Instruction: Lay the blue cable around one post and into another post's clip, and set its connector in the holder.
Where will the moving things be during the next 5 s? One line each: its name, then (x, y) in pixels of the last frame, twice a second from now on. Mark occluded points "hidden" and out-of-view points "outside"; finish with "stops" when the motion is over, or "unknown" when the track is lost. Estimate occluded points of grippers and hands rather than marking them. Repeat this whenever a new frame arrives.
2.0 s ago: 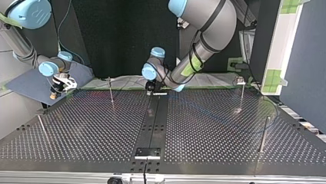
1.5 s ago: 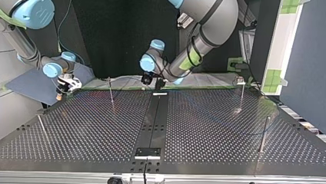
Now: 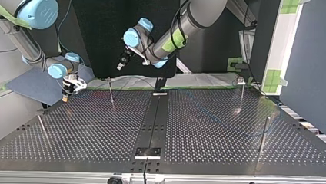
robot's left gripper: (121, 66) (121, 66) (128, 66) (136, 67) (138, 68) (146, 72) (142, 73) (142, 72) (138, 72) (130, 71) (130, 71)

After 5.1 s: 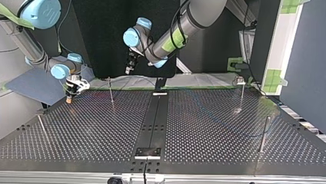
robot's left gripper: (130, 71) (130, 71) (134, 65) (130, 61) (137, 69) (147, 75) (151, 70) (162, 65) (169, 55) (177, 43) (185, 31)
robot's right gripper: (72, 99) (72, 99) (72, 99) (72, 99) (74, 100) (76, 100) (77, 100) (79, 98) (79, 96) (78, 96) (76, 94)

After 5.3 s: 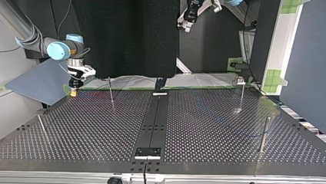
blue cable with connector: (181, 87) (180, 88) (179, 90) (176, 91) (173, 91) (170, 91) stops
robot's left gripper: (187, 29) (187, 29) (188, 29) (189, 29) (189, 30) (190, 30) (190, 31) stops
robot's right gripper: (76, 92) (76, 96) (70, 100) (60, 99) (53, 96) (41, 101) (33, 102) (36, 103) (36, 105) (38, 106) (39, 107)

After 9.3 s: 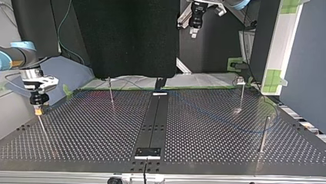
robot's left gripper: (193, 35) (193, 34) (193, 34) (193, 34) (193, 35) (193, 34) (193, 35) (192, 34) (192, 35) (186, 47) (185, 51)
robot's right gripper: (42, 110) (43, 110) (42, 109) (41, 110) (39, 109) (33, 107) (31, 96) (34, 97) (55, 89) (76, 89) (94, 84)

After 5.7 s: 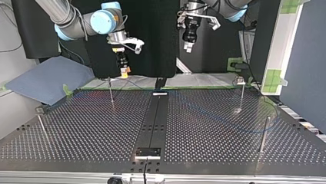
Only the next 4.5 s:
robot's left gripper: (187, 50) (193, 49) (197, 49) stops
robot's right gripper: (125, 73) (136, 63) (147, 56) (143, 55) stops

